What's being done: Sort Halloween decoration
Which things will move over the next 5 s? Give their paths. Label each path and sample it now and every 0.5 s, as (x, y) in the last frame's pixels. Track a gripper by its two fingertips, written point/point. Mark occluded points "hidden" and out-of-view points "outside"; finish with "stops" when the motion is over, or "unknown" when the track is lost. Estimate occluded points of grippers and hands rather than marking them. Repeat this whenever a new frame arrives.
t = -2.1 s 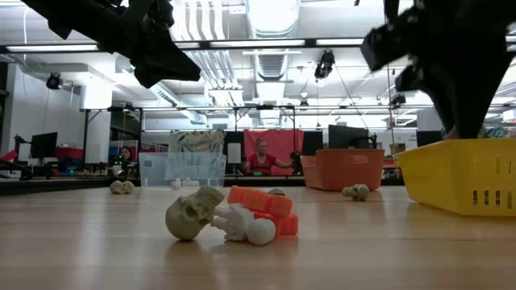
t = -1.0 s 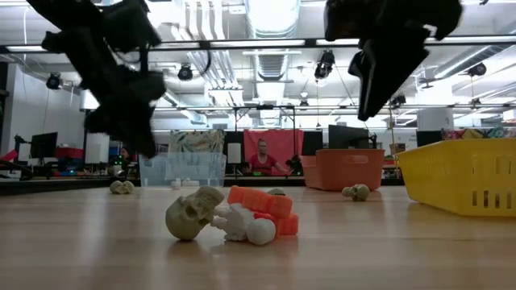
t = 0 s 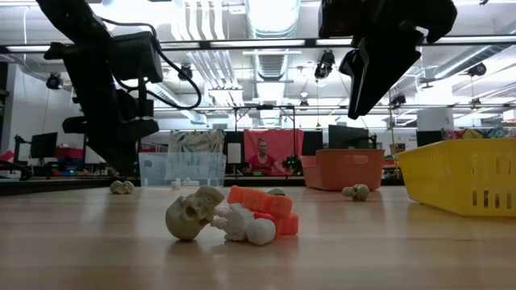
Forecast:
beige toy skull: (127, 187) (127, 187) (128, 187) (131, 187) (135, 185) (217, 94) (254, 33) (258, 8) stops
robot's left gripper: (125, 172)/(130, 173) (122, 173)/(131, 175) (121, 185)/(132, 189) (132, 188)/(138, 191) (140, 187)/(142, 187) (218, 134)/(218, 133) (257, 29)/(256, 26) (260, 8)/(259, 4) stops
robot's right gripper: (360, 113)/(353, 117) (357, 112)/(350, 116) (356, 112)/(350, 116) (356, 113)/(349, 116) (356, 113)/(350, 116) (365, 101)/(355, 106) (283, 11)/(279, 14) outside (258, 6)/(258, 0) (256, 4)/outside (255, 8)/(254, 4)

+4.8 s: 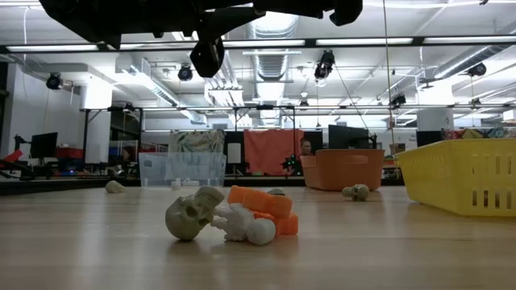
beige toy skull: (258, 6) (258, 6) (256, 6) (255, 6) (253, 6) (354, 37) (455, 68) hidden hidden hidden hidden
robot's left gripper: (262, 6)/(261, 2) (262, 7)/(261, 1) (263, 12)/outside (262, 4)/(261, 1) (263, 17)/outside (247, 26)/outside (240, 25)/outside (239, 31)/outside (145, 136)/(161, 133) (122, 156)/(135, 154) (52, 133)/(62, 111)
robot's right gripper: (255, 6)/(254, 1) (255, 8)/(254, 5) (255, 8)/(254, 5) (255, 9)/(255, 7) (255, 7)/(255, 5) (301, 46)/(298, 47) (457, 78)/(450, 86) (458, 91)/(439, 107) (299, 62)/(290, 70) (286, 92)/(286, 98) (299, 106)/(299, 110)

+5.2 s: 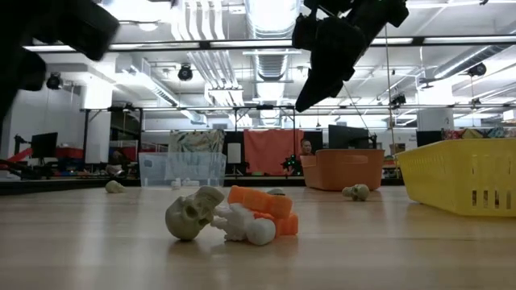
white toy skeleton: hidden hidden hidden hidden hidden (20, 150) (56, 145) (30, 150) hidden hidden hidden
robot's left gripper: outside outside outside outside outside (1, 141)/(1, 141) (65, 132)/(65, 132) (54, 135)/(53, 136) outside outside outside
robot's right gripper: (299, 106)/(298, 109) (292, 101)/(292, 104) (290, 100)/(290, 102) stops

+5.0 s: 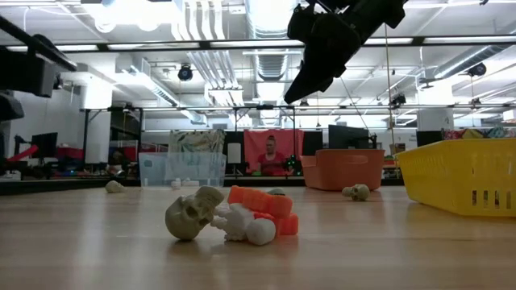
white toy skeleton: hidden hidden hidden (198, 118) (185, 140) (169, 167) (160, 184) stops
robot's left gripper: outside outside (119, 99)/(119, 99) (193, 104)/(193, 104) (186, 124)/(186, 124) (176, 139)/(179, 140) (182, 133)/(186, 134) (212, 108)/(216, 106) (205, 51)/(206, 46) (174, 97)/(174, 95) (189, 87)/(189, 87)
robot's right gripper: (287, 98)/(287, 100) (287, 98)/(287, 100) (287, 99)/(287, 100) (286, 97)/(285, 99) (285, 96)/(284, 98) (282, 94)/(282, 96) (281, 94)/(281, 95) (276, 90)/(276, 91) (261, 81)/(262, 83) (296, 135)/(298, 137) (338, 140)/(340, 143)

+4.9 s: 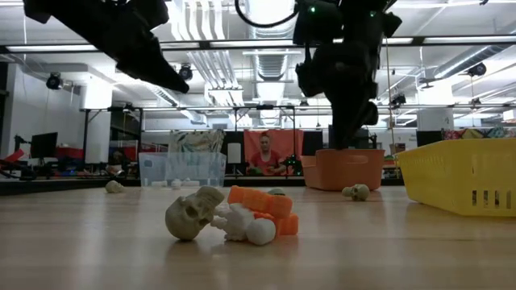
beige toy skull: (356, 193) (356, 193) (356, 193) (383, 157) (410, 121) (427, 99) hidden hidden hidden hidden hidden
robot's left gripper: (186, 90)/(186, 89) (191, 86)/(191, 85) (192, 87)/(192, 86) (202, 71)/(203, 69) (203, 70)/(204, 67) (203, 70)/(205, 66) (202, 72)/(204, 68) (190, 89)/(193, 86) (192, 98)/(195, 96) (180, 115)/(184, 112) (122, 148)/(127, 149)
robot's right gripper: (338, 144)/(339, 147) (344, 154)/(346, 156) (360, 201)/(359, 198) (350, 199)/(350, 198) (347, 125)/(347, 126) (447, 113)/(446, 114) (377, 116)/(375, 116) (271, 78)/(271, 79) (275, 100)/(275, 100) (273, 103)/(273, 103) (265, 104)/(266, 105)

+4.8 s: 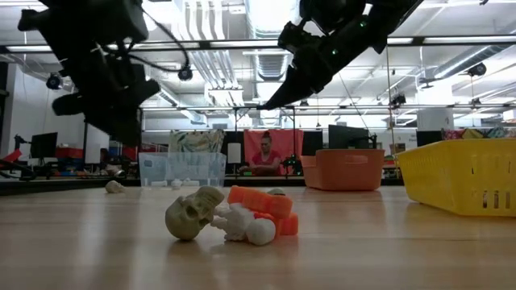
beige toy skull: (115, 187) (115, 187) (115, 187) (115, 187) (115, 187) (153, 141) (191, 66) (217, 33) (234, 32) (241, 31) (240, 37)
robot's left gripper: (133, 144)/(139, 143) (119, 161)/(124, 161) (117, 163)/(123, 164) (113, 178)/(119, 182) (112, 189)/(115, 191) (146, 157)/(147, 157) (203, 52)/(203, 50) (227, 36)/(227, 34) (243, 32)/(243, 31) (242, 37)/(243, 35) (239, 47)/(240, 46)
robot's right gripper: (267, 106)/(267, 106) (261, 97)/(262, 97) (259, 93)/(260, 93) (260, 93)/(260, 93) (260, 93)/(260, 93) (258, 89)/(258, 89) (239, 19)/(238, 20) outside (234, 5)/(234, 6) (235, 24)/(236, 29) (234, 12)/(236, 23)

